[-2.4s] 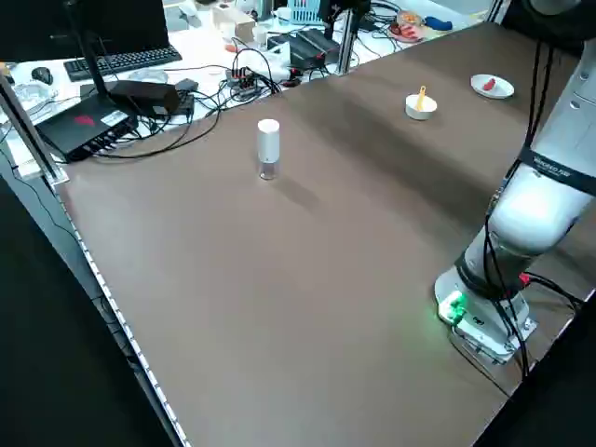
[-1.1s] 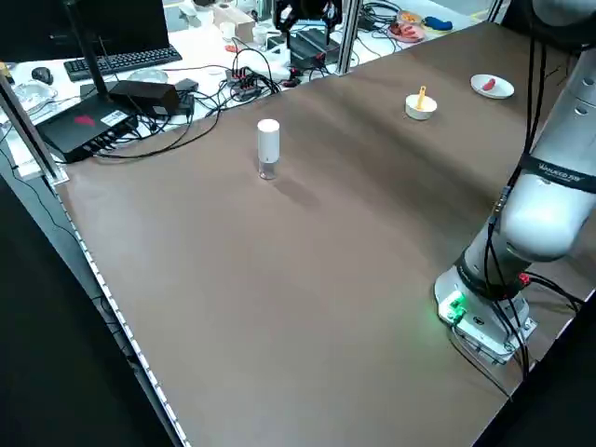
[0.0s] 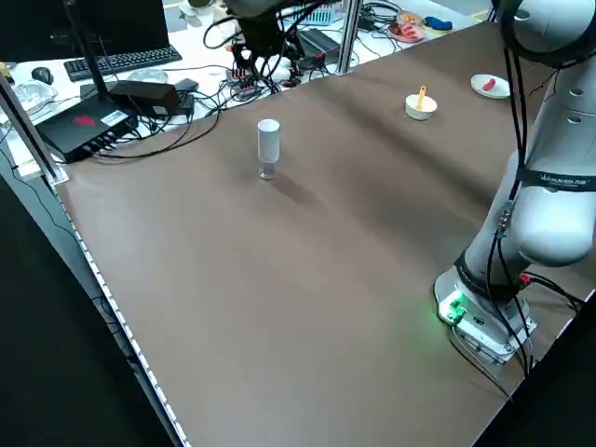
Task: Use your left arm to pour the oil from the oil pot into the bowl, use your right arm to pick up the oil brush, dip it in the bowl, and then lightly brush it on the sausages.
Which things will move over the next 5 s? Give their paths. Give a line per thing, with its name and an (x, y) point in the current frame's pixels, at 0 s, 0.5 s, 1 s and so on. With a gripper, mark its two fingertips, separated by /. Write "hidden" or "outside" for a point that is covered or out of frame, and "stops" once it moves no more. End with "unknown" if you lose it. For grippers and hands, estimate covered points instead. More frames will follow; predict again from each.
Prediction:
left gripper: (251, 81)/(295, 75) (252, 92)/(293, 89) (253, 103)/(290, 104) (253, 115)/(288, 120) (256, 129)/(288, 139) (258, 139)/(287, 153) (257, 140)/(286, 157) (260, 141)/(284, 156) (267, 139)/(284, 150) (276, 124)/(293, 135) (285, 110)/(302, 120)

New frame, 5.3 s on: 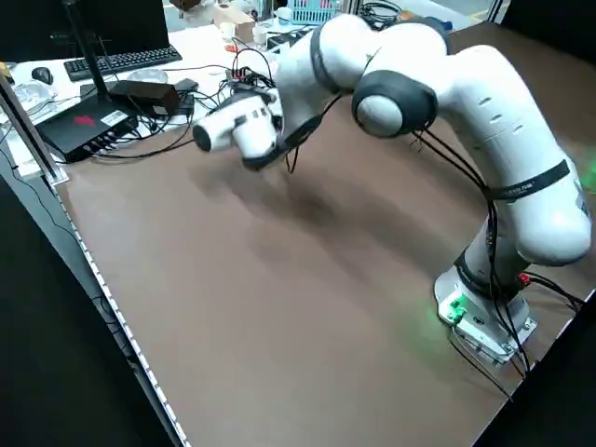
white and clear oil pot: hidden hidden hidden (361, 88) (378, 91) (396, 93) (409, 95) (399, 91) (389, 87) (376, 89) (357, 101)
left gripper: (290, 102)/(307, 112) (312, 95)/(329, 105) (333, 87)/(351, 98) (355, 79)/(372, 92) (372, 83)/(387, 96) (389, 86)/(403, 101) (403, 89)/(415, 104) (393, 85)/(407, 99) (383, 81)/(399, 93) (370, 82)/(387, 93) (351, 94)/(369, 103)

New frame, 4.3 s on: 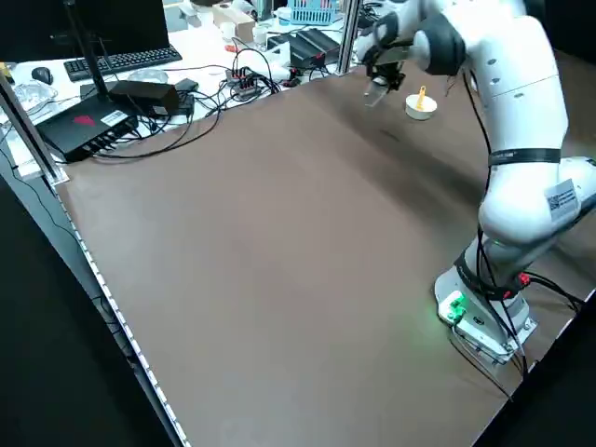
white and clear oil pot: (383, 85) (364, 97) (342, 112) (317, 130) hidden hidden hidden (260, 156) hidden hidden hidden
left gripper: (376, 78)/(393, 89) (357, 90)/(375, 100) (335, 104)/(354, 113) (308, 122)/(327, 130) (280, 136)/(298, 145) (260, 146)/(278, 156) (253, 150)/(271, 161) (252, 151)/(270, 163) (248, 153)/(270, 166) (243, 154)/(271, 170) (241, 152)/(273, 169)

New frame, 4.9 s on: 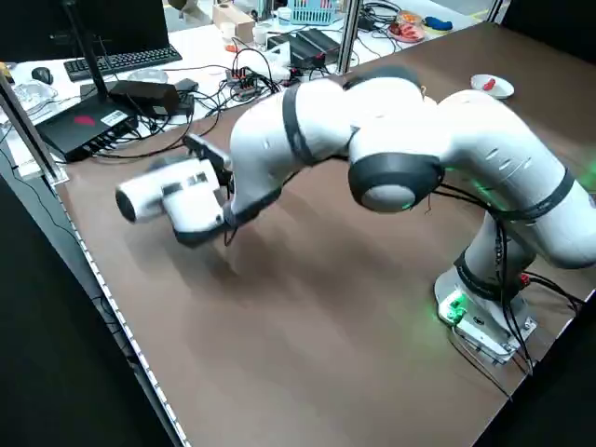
left gripper: (239, 155)/(271, 172) (254, 135)/(286, 145) (269, 116)/(302, 119) (285, 95)/(317, 93) (302, 70)/(334, 70) (319, 45)/(350, 47) (322, 40)/(351, 42) (324, 36)/(352, 38) (326, 33)/(352, 34) stops

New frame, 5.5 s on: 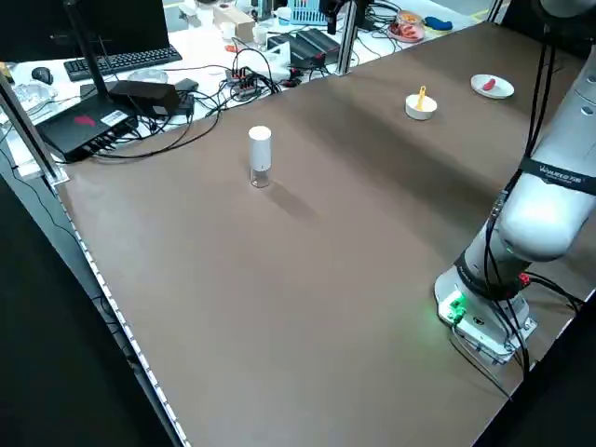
orange oil brush: (421, 100) (421, 100) (421, 100) (421, 100) (421, 100) (421, 100) (421, 100) (420, 100) (421, 97) (424, 88) (443, 81)
right gripper: outside outside outside (438, 66)/(435, 62) (429, 83)/(425, 79) (426, 87)/(423, 84) (424, 92)/(421, 89) (423, 93)/(421, 91) (424, 88)/(423, 86) (428, 75)/(427, 73) (447, 67)/(445, 65)

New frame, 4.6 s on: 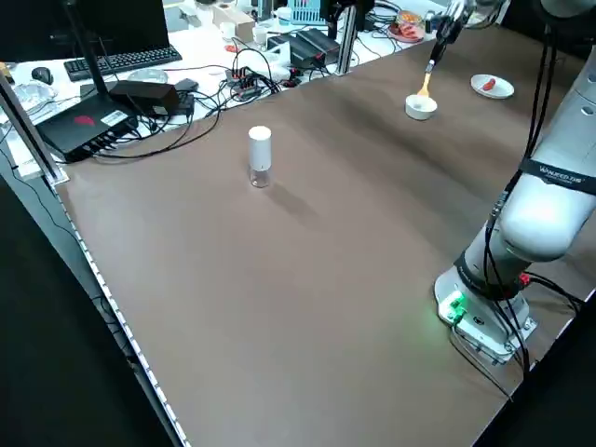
orange oil brush: (425, 87) (448, 79) (471, 72) (489, 66) (490, 67) (490, 68) (487, 71) (484, 74) (489, 71) stops
right gripper: (429, 73)/(427, 71) (451, 66)/(449, 64) (473, 59)/(471, 57) (490, 53)/(488, 51) (492, 53)/(490, 51) (493, 54)/(491, 52) (488, 57)/(486, 55) (483, 61)/(481, 59) (489, 58)/(487, 56) stops

